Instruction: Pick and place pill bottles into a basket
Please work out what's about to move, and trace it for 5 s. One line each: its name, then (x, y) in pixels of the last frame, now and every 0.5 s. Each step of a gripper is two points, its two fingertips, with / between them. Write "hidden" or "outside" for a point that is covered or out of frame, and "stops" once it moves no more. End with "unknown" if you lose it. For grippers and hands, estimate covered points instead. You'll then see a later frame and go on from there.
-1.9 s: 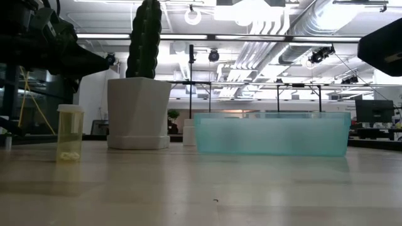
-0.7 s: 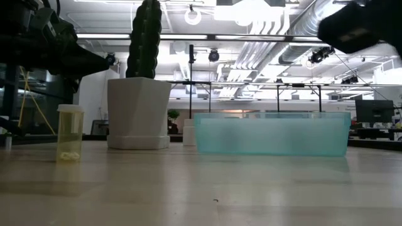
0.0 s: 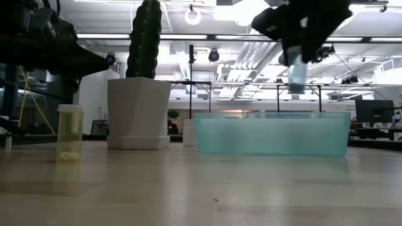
translucent blue pill bottle: (296, 70) (261, 83) (267, 102) (273, 120) (276, 131) hidden hidden hidden hidden hidden hidden
robot's right gripper: (304, 62)/(291, 65) (263, 77)/(257, 79) (254, 102)/(250, 103) (268, 124)/(264, 124) (273, 128)/(267, 128) (247, 100)/(242, 102) (195, 61)/(197, 65) (194, 100)/(199, 102) (183, 111)/(189, 112) (187, 117)/(192, 118) (188, 118)/(193, 119)

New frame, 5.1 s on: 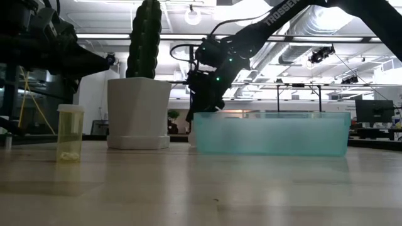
small white pill bottle: (198, 133) (201, 135) (205, 138) (211, 139) (213, 139) (215, 139) (217, 138) (217, 139) (218, 139) (217, 134) (207, 111)
translucent teal basket: (272, 134) (275, 134) (288, 134) (307, 134) (322, 134) (323, 134) (324, 134) (323, 133) (320, 127) (317, 133) (315, 134)
robot's right gripper: (188, 118)/(195, 120) (191, 121)/(192, 121) (207, 129)/(202, 127) (213, 128)/(199, 123) (219, 141)/(204, 135) (212, 139)/(198, 134) (214, 132)/(203, 127) (217, 142)/(207, 138) (214, 142)/(207, 139) (215, 140)/(209, 137) (196, 106)/(194, 108)

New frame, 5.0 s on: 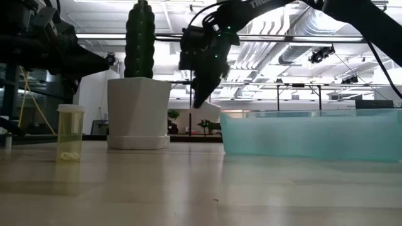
small white pill bottle: (207, 111) (229, 99) (235, 78) (241, 65) (248, 73) (249, 93) (251, 123) (251, 130) (251, 133) hidden hidden
robot's right gripper: (196, 106)/(194, 108) (219, 95)/(217, 99) (227, 73)/(227, 78) (232, 49)/(236, 54) (242, 57)/(248, 62) (239, 79)/(245, 85) (240, 104)/(246, 107) (240, 109)/(247, 111) (239, 110)/(247, 112) (230, 79)/(235, 86) (265, 17)/(264, 22)

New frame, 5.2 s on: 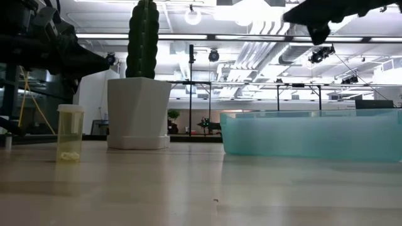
robot's left gripper: (108, 68)/(107, 62) (108, 68)/(107, 62) (108, 68)/(107, 62) (108, 39)/(100, 16) (83, 13)/outside outside (80, 5)/outside outside (0, 50)/outside outside outside
robot's right gripper: (283, 17)/(283, 17) (305, 36)/(305, 36) (314, 41)/(314, 41) (312, 53)/(312, 53) stops

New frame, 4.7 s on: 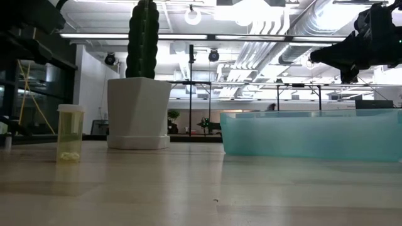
large white pill bottle: hidden hidden hidden hidden hidden hidden (31, 19) (127, 13) (200, 30) (242, 59) (252, 67)
robot's left gripper: outside outside outside outside outside outside (16, 52)/outside (141, 4)/outside (215, 26)/(213, 16) (243, 60)/(245, 55) (261, 57)/(264, 52)

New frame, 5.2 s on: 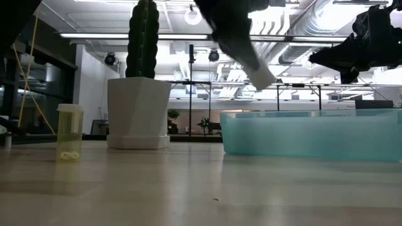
large white pill bottle: (256, 70) (247, 87) (238, 102) (238, 109) (251, 134) hidden hidden hidden hidden hidden hidden
robot's left gripper: (256, 70)/(259, 67) (245, 88)/(244, 88) (238, 101)/(233, 102) (237, 101)/(229, 103) (238, 101)/(228, 103) (233, 95)/(228, 97) (224, 56)/(224, 48) (154, 6)/outside (103, 35)/(93, 21) (83, 67)/(55, 41) (96, 72)/(68, 41)

